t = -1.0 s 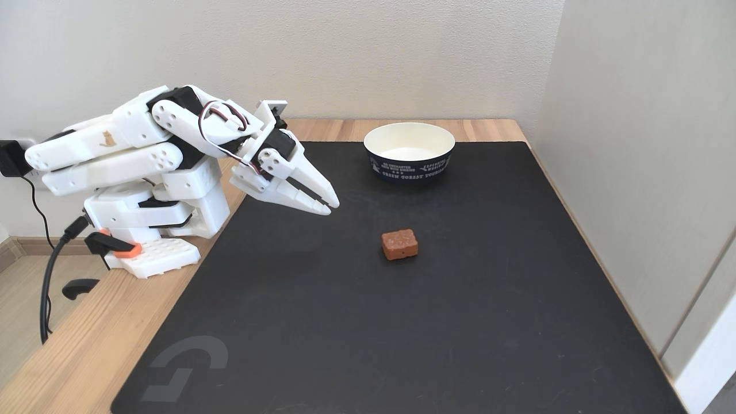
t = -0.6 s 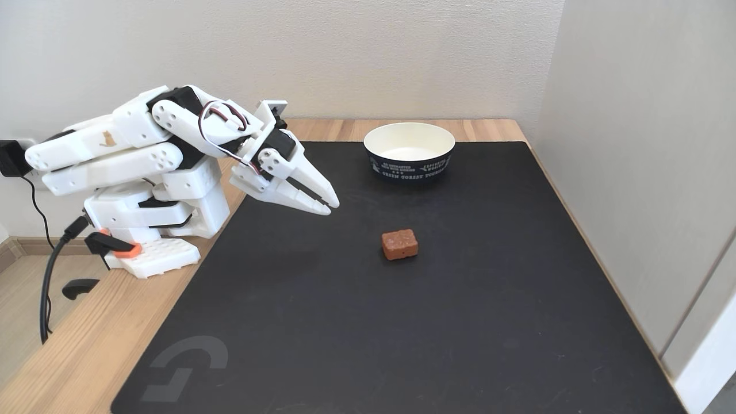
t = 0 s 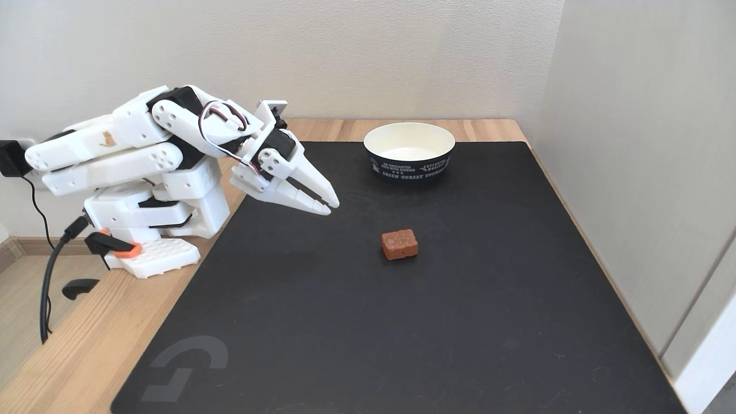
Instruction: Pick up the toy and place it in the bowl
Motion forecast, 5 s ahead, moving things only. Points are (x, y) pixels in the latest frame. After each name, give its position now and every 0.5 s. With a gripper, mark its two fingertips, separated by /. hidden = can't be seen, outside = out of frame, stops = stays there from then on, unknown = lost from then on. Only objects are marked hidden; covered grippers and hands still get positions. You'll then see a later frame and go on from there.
brown toy block: (399, 244) (399, 244) (399, 244) (399, 244) (399, 244) (399, 244) (399, 244) (399, 244) (401, 244) (402, 204) (404, 155)
gripper: (335, 204)/(335, 204) (335, 204)/(335, 204) (335, 204)/(335, 204) (335, 207)/(334, 207) (336, 208)/(319, 241) (327, 161)/(308, 193) (371, 196)/(367, 222) (382, 250)/(381, 281) (382, 259)/(381, 272) (412, 229)/(412, 233) (430, 122)/(431, 125)

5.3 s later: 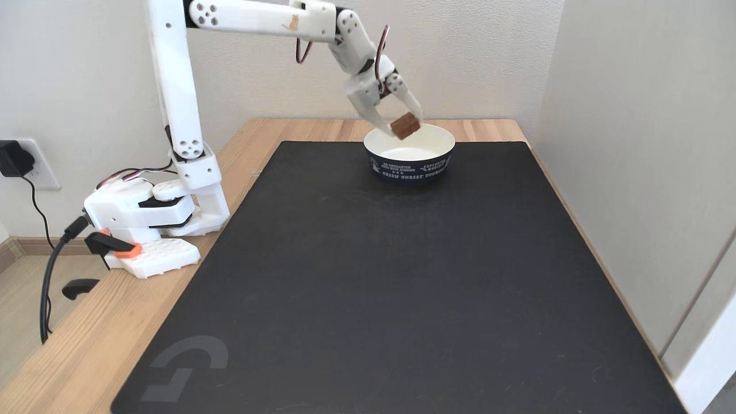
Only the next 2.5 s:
brown toy block: (405, 125) (407, 146) (397, 152) stops
gripper: (403, 125)/(404, 129) (396, 140)/(401, 150) (413, 104)/(413, 104) (351, 159)/(351, 159) (344, 194)/(343, 195) (339, 200)/(339, 200)

